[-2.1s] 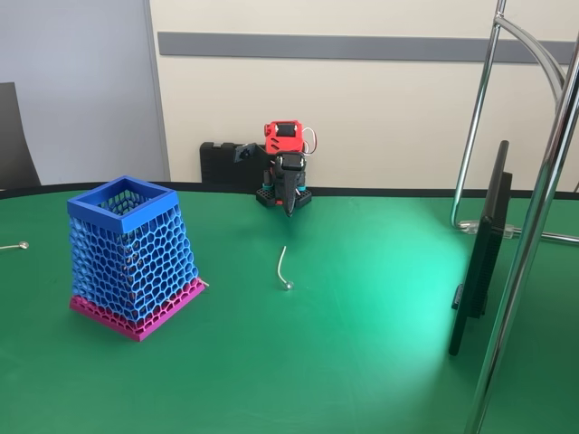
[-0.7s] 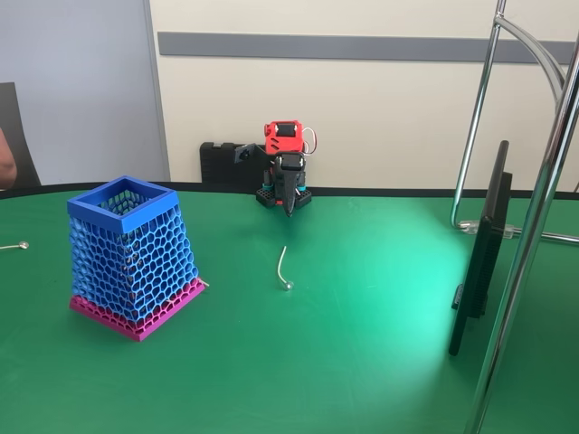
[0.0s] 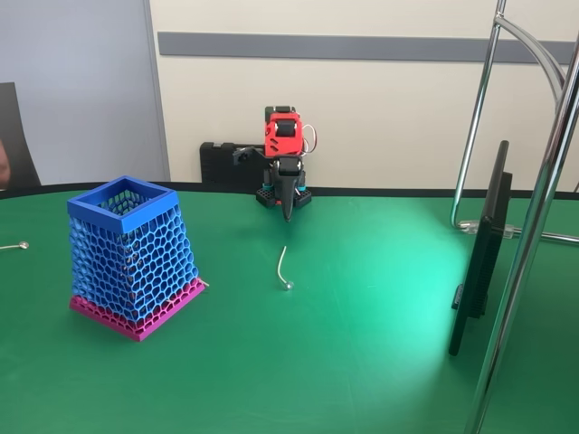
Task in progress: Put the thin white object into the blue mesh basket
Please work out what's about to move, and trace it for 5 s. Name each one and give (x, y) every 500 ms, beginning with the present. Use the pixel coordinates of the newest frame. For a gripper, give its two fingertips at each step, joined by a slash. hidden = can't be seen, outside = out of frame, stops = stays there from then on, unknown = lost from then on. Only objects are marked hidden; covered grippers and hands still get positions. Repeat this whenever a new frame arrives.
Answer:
thin white tube with metal tip: (282, 270) (282, 270) (282, 270) (282, 270) (282, 270) (282, 270) (282, 270) (282, 270) (284, 270) (285, 266) (285, 248)
gripper: (287, 221)/(287, 221) (282, 217)/(282, 217) (284, 224)/(284, 224) (278, 244)/(278, 244) (275, 262)/(275, 262) (273, 268)/(278, 268) (278, 276)/(284, 276) (282, 281)/(289, 281) (284, 284)/(291, 284) (284, 287)/(288, 287) (284, 288)/(286, 288)

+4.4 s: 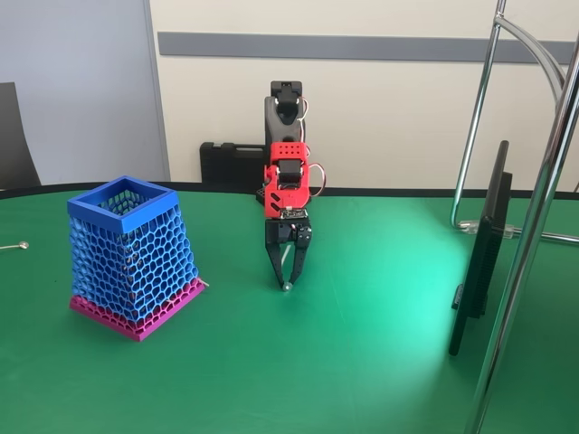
thin white tube with metal tip: (285, 269) (285, 251) (286, 233) (253, 179) (198, 137) (150, 123) (124, 143) (132, 183) hidden hidden hidden
gripper: (284, 288)/(289, 288) (284, 288)/(285, 288) (287, 267)/(288, 267) (233, 144)/(235, 144) (188, 107)/(189, 108) (137, 61)/(138, 62) (100, 111)/(101, 112) (109, 169)/(114, 174) (136, 165)/(143, 170) (153, 147)/(160, 151) (195, 149)/(202, 152)

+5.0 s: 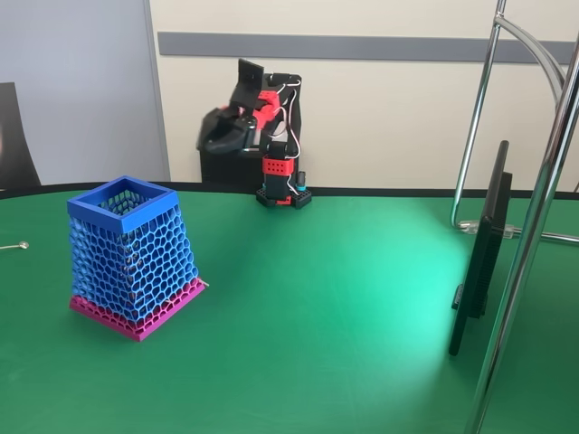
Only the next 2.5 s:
gripper: (195, 149)/(202, 152) (265, 166)/(266, 166) (293, 202)/(293, 201) (296, 217)/(296, 216) stops

